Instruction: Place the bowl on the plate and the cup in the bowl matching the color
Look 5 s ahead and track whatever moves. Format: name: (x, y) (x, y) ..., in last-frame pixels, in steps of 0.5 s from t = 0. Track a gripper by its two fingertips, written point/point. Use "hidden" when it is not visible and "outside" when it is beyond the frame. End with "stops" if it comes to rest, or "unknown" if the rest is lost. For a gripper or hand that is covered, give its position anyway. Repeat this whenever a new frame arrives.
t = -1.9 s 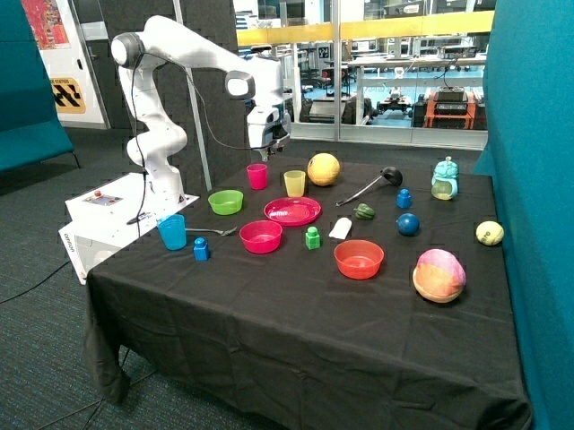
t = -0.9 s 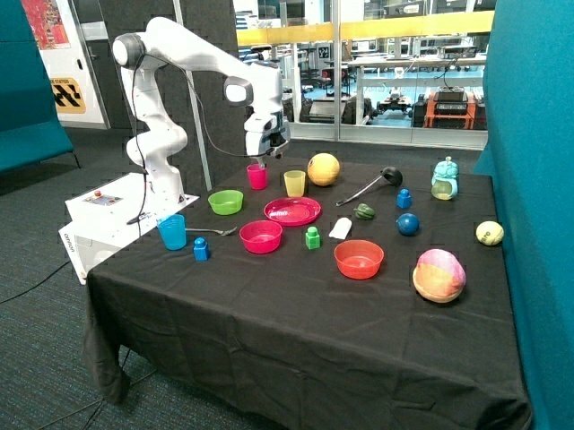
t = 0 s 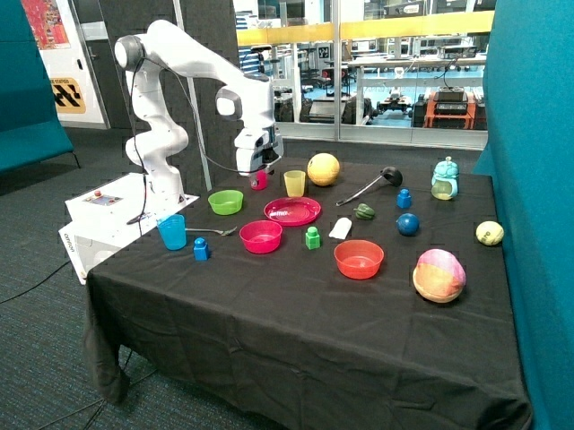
gripper: (257, 185)/(271, 175) (258, 197)/(272, 186) (263, 206)/(270, 200) (265, 211)/(267, 209) (264, 213)/(266, 212) (264, 216)/(266, 214) (259, 218)/(267, 211) (257, 223)/(267, 215) (259, 226)/(269, 217) (262, 229)/(269, 222) (266, 230)/(272, 225)

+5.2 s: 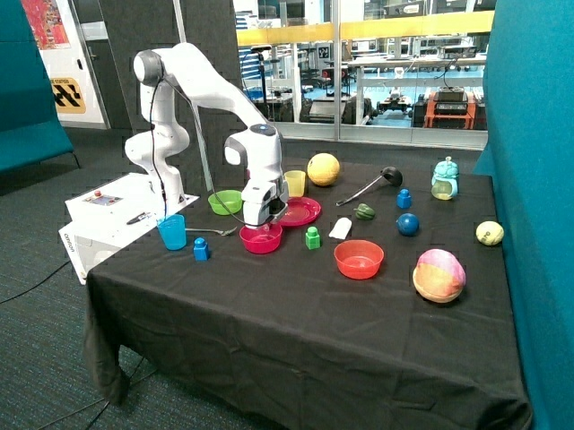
pink bowl: (261, 236) (261, 236) (265, 231) (273, 221) (281, 209) (289, 199) (289, 201) (288, 203) (287, 206) stops
gripper: (268, 229)/(271, 226) (268, 229)/(270, 227) (268, 227)/(268, 226) (272, 221)/(272, 220) (287, 197)/(287, 197) (292, 188)/(292, 188) (292, 192)/(292, 191) (292, 193)/(292, 193) (290, 194)/(291, 194) (289, 196)/(291, 191) (288, 183)/(290, 177)

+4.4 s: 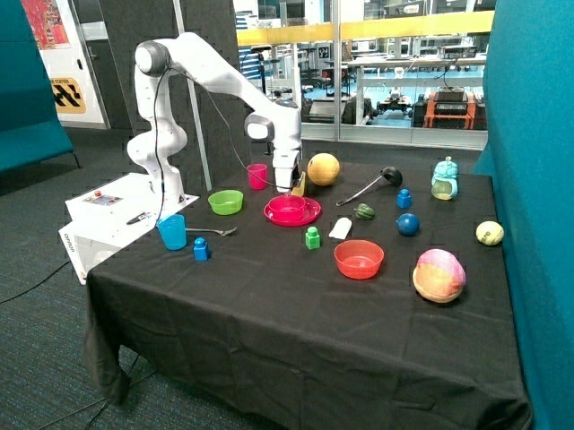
gripper: (289, 196)/(291, 192) (289, 186)/(290, 180) (282, 170)/(283, 164) (275, 161)/(274, 157) (270, 159)/(268, 155) (266, 161)/(264, 158) (263, 165)/(261, 162) (264, 170)/(262, 167) (266, 176)/(263, 171) (266, 178)/(264, 174) (266, 178)/(265, 176)

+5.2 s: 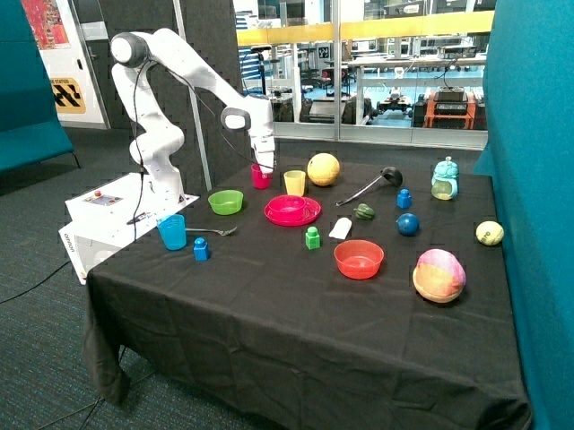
pink cup: (262, 176) (263, 175) (269, 171) (275, 166) (286, 156) (294, 153) (297, 161) (296, 172) (294, 184) (292, 194) (293, 197)
gripper: (266, 178)/(265, 177) (267, 177)/(267, 176) (272, 173)/(272, 173) (280, 165)/(279, 165) (292, 152)/(292, 152) (300, 147)/(299, 147) (299, 157)/(300, 157) (298, 172)/(298, 171) (292, 184)/(292, 184) (289, 195)/(290, 195) (290, 201)/(290, 201)

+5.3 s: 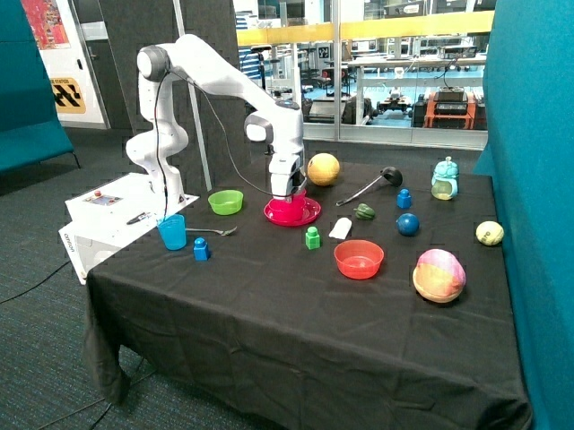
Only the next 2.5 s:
gripper: (290, 201)/(291, 201) (290, 203)/(291, 201) (290, 201)/(292, 198) (292, 191)/(294, 187) (289, 181)/(292, 174) (284, 177)/(288, 171)

